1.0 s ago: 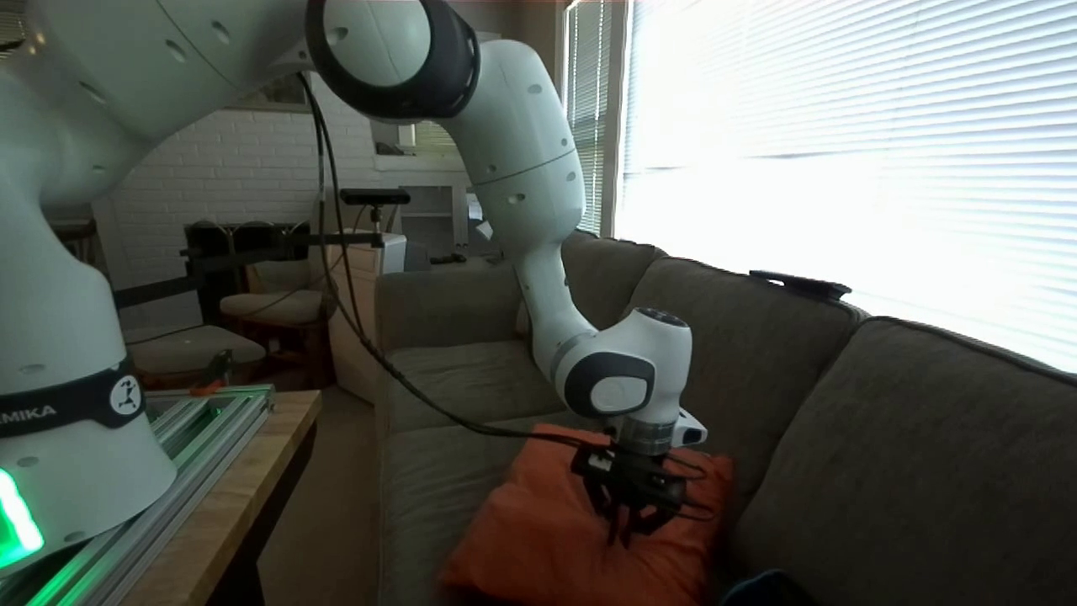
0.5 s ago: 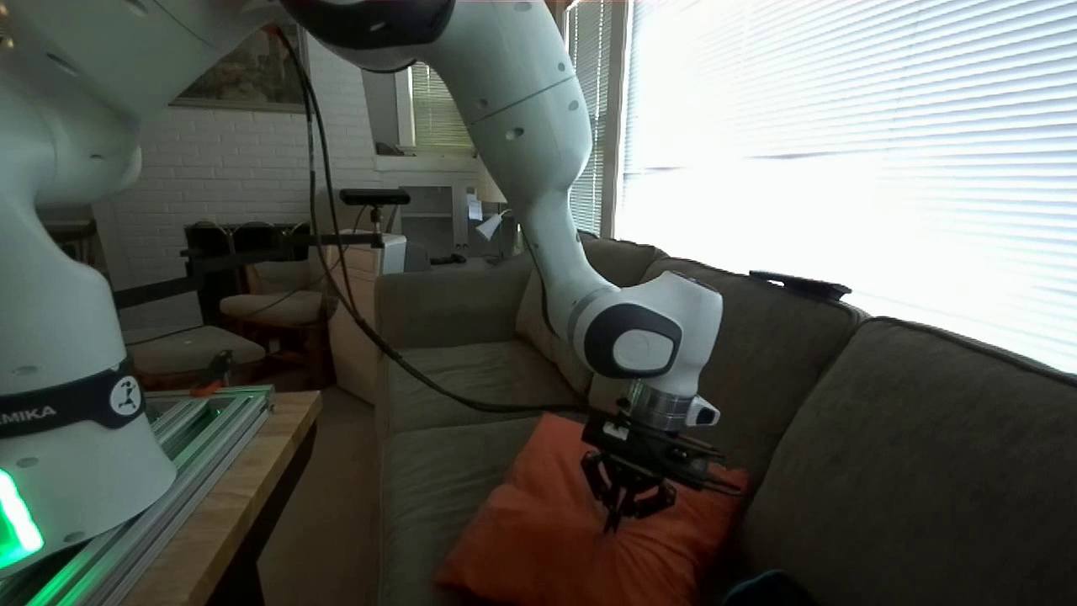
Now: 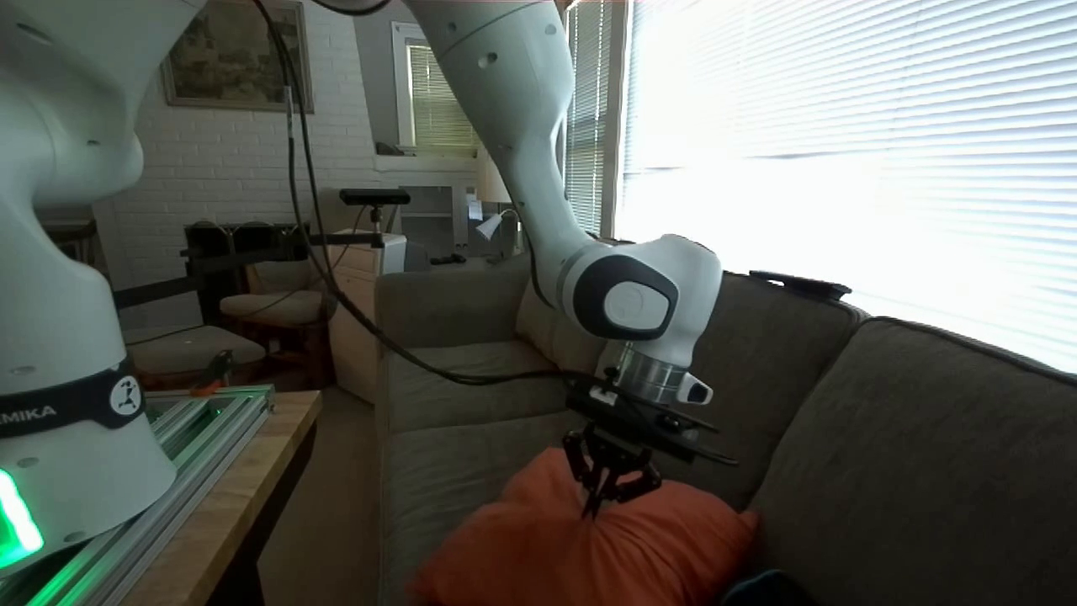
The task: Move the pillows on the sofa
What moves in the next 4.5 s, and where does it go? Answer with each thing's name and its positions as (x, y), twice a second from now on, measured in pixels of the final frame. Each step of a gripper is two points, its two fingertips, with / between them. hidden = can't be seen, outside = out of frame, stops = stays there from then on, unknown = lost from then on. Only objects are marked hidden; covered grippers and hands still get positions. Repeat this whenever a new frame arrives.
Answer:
orange pillow: (582, 540) (577, 539) (576, 531) (613, 527) (631, 538) (628, 561) (615, 582) (606, 594) stops
gripper: (591, 519)/(589, 518) (583, 491)/(581, 490) (571, 454)/(569, 453) (602, 419)/(600, 418) (637, 424)/(635, 422) (659, 463)/(657, 462) (676, 531)/(673, 528) (689, 568)/(687, 564) (748, 594)/(707, 534) (760, 562)/(687, 473)

